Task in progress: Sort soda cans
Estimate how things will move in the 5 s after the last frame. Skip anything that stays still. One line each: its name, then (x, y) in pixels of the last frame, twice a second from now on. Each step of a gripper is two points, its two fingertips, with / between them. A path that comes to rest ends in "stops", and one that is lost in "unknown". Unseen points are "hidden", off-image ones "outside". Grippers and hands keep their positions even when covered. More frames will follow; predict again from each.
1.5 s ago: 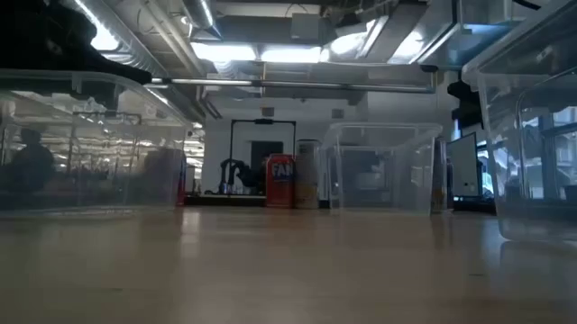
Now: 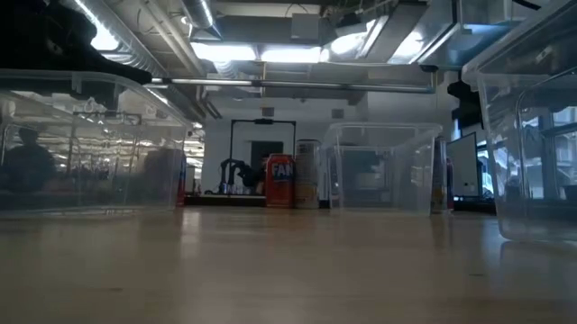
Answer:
robot's left gripper: (150, 81)/(150, 81) (150, 81)/(150, 81) (151, 79)/(150, 78) (155, 49)/(155, 49) (160, 23)/(161, 23) (180, 20)/(180, 20) (193, 38)/(205, 37) (180, 95)/(195, 96) (172, 112)/(189, 113) (167, 134)/(185, 137) (164, 142)/(181, 145)

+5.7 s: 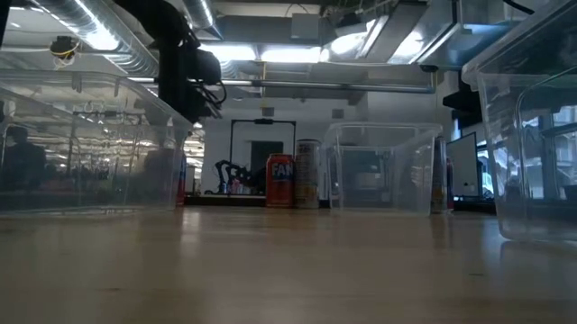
orange Fanta can: (173, 180) (173, 180) (173, 180) (174, 180) (175, 180) (178, 175) (178, 140) (170, 70) (155, 61) (142, 112) (139, 148)
robot's left gripper: (162, 144)/(179, 147) (165, 139)/(186, 143) (154, 152)/(181, 156) (160, 161)/(188, 165) (166, 166)/(192, 169) (167, 166)/(185, 169) (186, 119)/(202, 120) (169, 59)/(186, 52) (142, 50)/(158, 41) (138, 108)/(149, 104) (134, 141)/(147, 141)

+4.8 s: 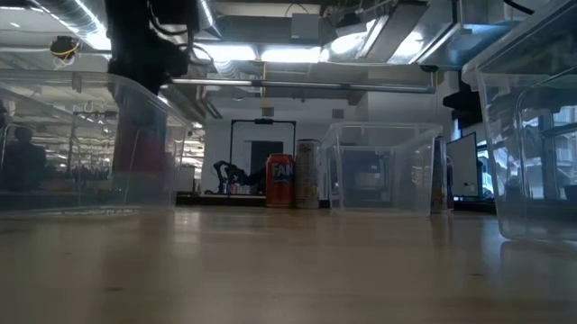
orange Fanta can: (141, 138) (137, 164) (135, 170) stops
robot's left gripper: (136, 129)/(148, 128) (129, 155)/(141, 156) (130, 156)/(143, 157) (127, 149)/(140, 151) (168, 97)/(175, 88) (231, 65)/(246, 53) (258, 62)/(275, 51) (264, 91)/(281, 88) (270, 125)/(285, 124) (272, 144)/(285, 140) (275, 163)/(288, 160)

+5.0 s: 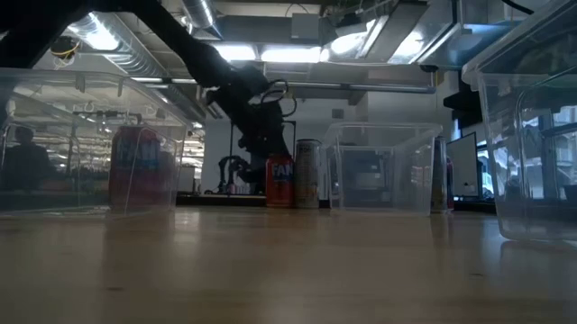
orange Fanta can: (134, 169) (134, 169) (134, 169) (134, 169) (134, 169) (134, 169) (134, 169) (134, 169) (136, 169) (143, 168) (146, 165)
orange Fanta can: (280, 181) (280, 181) (277, 179) (265, 118) (230, 80) (179, 57) (132, 53) (108, 79) (97, 111) (96, 145) (93, 162)
robot's left gripper: (275, 163)/(288, 160) (275, 169)/(287, 167) (276, 161)/(286, 159) (268, 102)/(279, 97) (224, 67)/(237, 57) (176, 43)/(192, 29) (134, 44)/(151, 36) (112, 68)/(131, 62) (103, 97)/(125, 94) (100, 129)/(124, 129) (95, 144)/(119, 147)

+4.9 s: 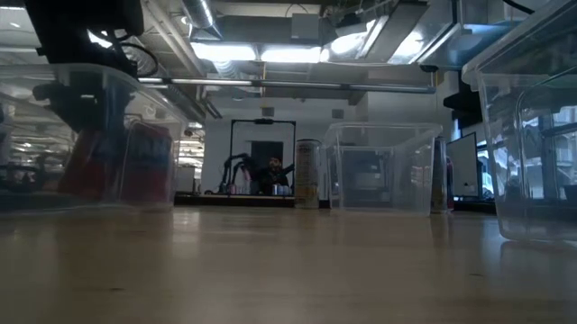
orange Fanta can: (146, 165) (147, 166) (127, 168) stops
robot's left gripper: (96, 143)/(119, 146) (107, 130)/(131, 129) (137, 94)/(155, 86) (168, 78)/(184, 64) (199, 53)/(211, 36) (212, 46)/(222, 32) (215, 58)/(225, 47) stops
robot's right gripper: (444, 107)/(444, 108) (443, 105)/(443, 105) (449, 68)/(449, 69) (433, 41)/(433, 41) (495, 49)/(495, 49) outside outside outside outside outside outside

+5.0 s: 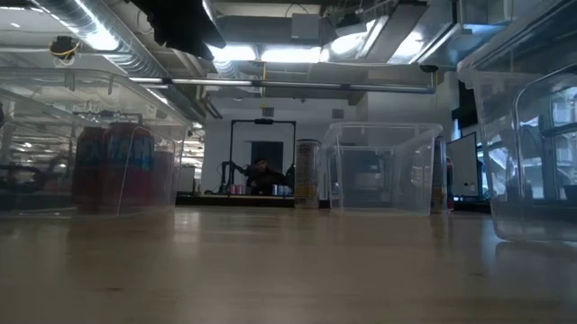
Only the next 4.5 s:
orange Fanta can: hidden hidden hidden hidden hidden hidden (419, 15) (352, 79) (313, 141) (296, 167)
robot's left gripper: (214, 59)/(224, 48) (213, 61)/(222, 50) (213, 61)/(222, 50) (213, 60)/(222, 50) (213, 60)/(222, 50) (213, 60)/(222, 50) (213, 60)/(222, 50) (214, 60)/(223, 40) (212, 56)/(218, 31) (214, 60)/(218, 36)
robot's right gripper: outside outside outside outside outside outside outside (366, 34)/(366, 51) (309, 119)/(311, 132) (289, 123)/(295, 138)

